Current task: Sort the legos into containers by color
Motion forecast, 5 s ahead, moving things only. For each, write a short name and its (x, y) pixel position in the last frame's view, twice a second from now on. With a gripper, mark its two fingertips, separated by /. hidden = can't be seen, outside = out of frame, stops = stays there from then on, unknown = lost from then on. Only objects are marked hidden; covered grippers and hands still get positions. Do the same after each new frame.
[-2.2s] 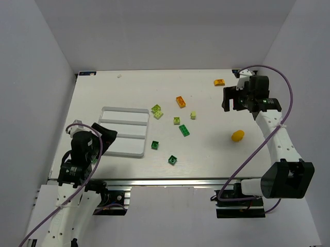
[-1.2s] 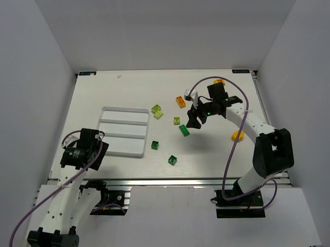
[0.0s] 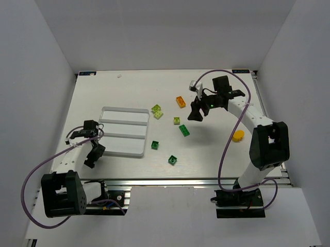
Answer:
dark green square brick: hidden (92, 160) (92, 160) hidden (109, 139) (112, 144) stops
dark green square brick: (155, 145) (155, 145) (155, 145) (155, 145) (155, 145) hidden hidden hidden hidden (133, 146) (133, 146)
robot's left gripper: (92, 166)/(99, 157) (87, 164)/(94, 155) (87, 158)/(90, 152) (98, 137)/(101, 132) (106, 141)/(110, 135) (103, 141)/(110, 131) (101, 135)/(107, 125) (104, 130)/(108, 125) (106, 130)/(111, 123) (113, 124)/(115, 123) (136, 131)/(140, 129)
robot's right gripper: (188, 118)/(192, 109) (189, 117)/(194, 108) (189, 117)/(193, 108) (185, 125)/(186, 114) (173, 140)/(173, 127) (161, 147)/(160, 133) (153, 150)/(153, 140) (153, 144)/(153, 139) (136, 140)/(137, 134) (134, 144)/(135, 134) (169, 123)/(174, 115)

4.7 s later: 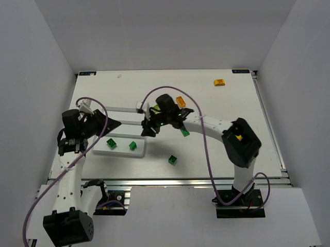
dark green square brick: (172, 160) (172, 160) (172, 160) (172, 160) (171, 161) hidden hidden (119, 148) stops
long dark green plate: (184, 130) (184, 130) (184, 130) hidden (184, 130) (184, 130) (184, 130) (185, 130) (183, 134) (159, 141) (136, 150)
robot's left gripper: (119, 124)/(120, 123) (151, 141)/(158, 140) (167, 150)/(178, 155) (170, 153)/(180, 159) (169, 157)/(175, 159) (142, 132)/(148, 132) (119, 141)/(128, 140) (114, 139)/(127, 136) (109, 129)/(121, 122) (105, 133)/(114, 125) (104, 135)/(114, 126)
robot's right gripper: (141, 134)/(143, 127) (179, 127)/(188, 119) (194, 126)/(205, 121) (197, 126)/(207, 122) (198, 126)/(208, 122) (192, 133)/(199, 127) (181, 133)/(190, 124) (180, 130)/(188, 123) (181, 133)/(185, 129) (135, 131)/(135, 125) (128, 148)/(129, 138)

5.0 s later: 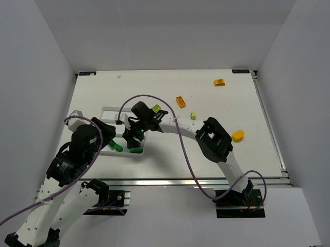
lime green brick: hidden hidden (158, 115) (158, 115) hidden hidden (153, 116) (140, 127) (140, 130) stops
robot's left gripper: (104, 135)/(114, 126) (128, 121)/(129, 121) (151, 112)/(161, 112) (155, 110)/(164, 113) (152, 116)/(161, 120) (156, 114)/(162, 116) (152, 107)/(158, 108) (137, 127)/(143, 126) (137, 125)/(145, 124) (138, 119)/(144, 119) (136, 118)/(145, 116)
robot's right gripper: (128, 148)/(129, 138) (144, 120)/(145, 117) (187, 110)/(196, 106) (197, 107)/(205, 104) (198, 107)/(207, 104) (199, 108)/(208, 105) (198, 111)/(205, 107) (193, 115)/(200, 110) (190, 117)/(198, 110) (185, 116)/(192, 109) (190, 112)/(199, 108)

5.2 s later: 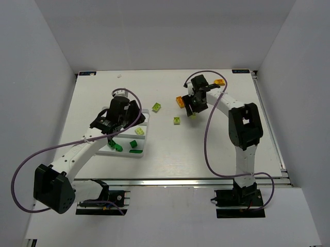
small lime green brick: (193, 115) hidden hidden (137, 123) (133, 125) stops
robot's left gripper: (135, 120)/(144, 117) (133, 121)/(143, 117) (126, 118)/(136, 115) (122, 121)/(133, 117) (129, 120)/(134, 118) (148, 106)/(158, 105) (153, 100)/(162, 103) (154, 104)/(162, 107) (154, 106)/(159, 108) (138, 98)/(144, 98) (121, 124)/(126, 122)
robot's right gripper: (188, 116)/(198, 112) (191, 117)/(194, 115) (161, 112)/(162, 109) (138, 127)/(139, 122) (140, 119)/(141, 116) (182, 97)/(192, 92) (192, 106)/(198, 100) (193, 102)/(199, 97) (192, 102)/(198, 97) (189, 106)/(190, 105) (183, 111)/(188, 105)

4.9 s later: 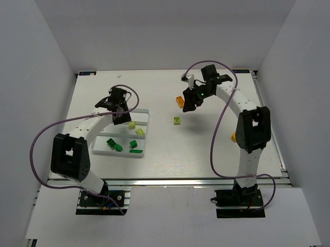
lime green square brick: (177, 120) (177, 120) (177, 120) hidden hidden hidden (166, 120) (142, 123) (136, 125) stops
robot's left gripper: (122, 122)/(127, 120) (116, 128)/(127, 125) (114, 113)/(125, 108) (110, 120)/(121, 114) (109, 122)/(120, 116) (109, 122)/(120, 116) (105, 118)/(116, 112) (105, 123)/(115, 116) (109, 125)/(118, 119) (135, 118)/(137, 117) (164, 99)/(174, 95)
robot's right gripper: (183, 111)/(187, 106) (183, 114)/(189, 105) (181, 132)/(180, 120) (177, 128)/(174, 115) (177, 126)/(176, 114) (179, 120)/(178, 115) (170, 123)/(169, 118) (137, 128)/(136, 122) (135, 131)/(135, 121) (176, 95)/(178, 94) (202, 100)/(214, 97)

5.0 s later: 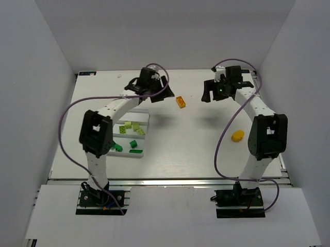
long orange brick: (180, 102) (180, 102) (180, 102) (180, 103) (168, 106) (135, 103) (113, 107) (114, 114) (115, 115) (115, 115) hidden
robot's left gripper: (164, 99)/(174, 95) (173, 104)/(184, 101) (178, 103)/(189, 100) (177, 104)/(183, 102) (169, 107)/(174, 106) (133, 105)/(137, 101) (112, 110)/(114, 105) (111, 115)/(114, 108) (114, 108)/(115, 105) (127, 109)/(134, 103) (127, 111)/(134, 106)
robot's right gripper: (203, 100)/(214, 97) (212, 99)/(224, 99) (212, 102)/(223, 102) (212, 103)/(223, 104) (212, 103)/(222, 104) (211, 105)/(220, 105) (210, 106)/(219, 106) (209, 108)/(221, 107) (220, 105)/(228, 103) (238, 119)/(248, 110) (239, 137)/(236, 122)

